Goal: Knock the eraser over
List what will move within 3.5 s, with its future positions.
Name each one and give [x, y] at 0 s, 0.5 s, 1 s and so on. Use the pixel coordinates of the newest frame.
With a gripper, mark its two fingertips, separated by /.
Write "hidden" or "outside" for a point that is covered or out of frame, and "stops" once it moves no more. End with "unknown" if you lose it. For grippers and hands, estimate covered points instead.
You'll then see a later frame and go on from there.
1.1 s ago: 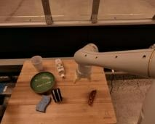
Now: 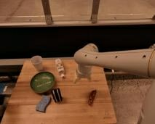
black and white striped eraser: [57, 96] [57, 96] [57, 96] [57, 96] [57, 96] [57, 95] [57, 94] [56, 90]
robot's right gripper: [75, 83]/[89, 80] [75, 83]/[89, 80] [75, 83]/[89, 80] [71, 89]/[85, 86] [65, 102]/[80, 97] [60, 103]/[74, 97] [59, 98]/[72, 92] [62, 87]/[74, 82]

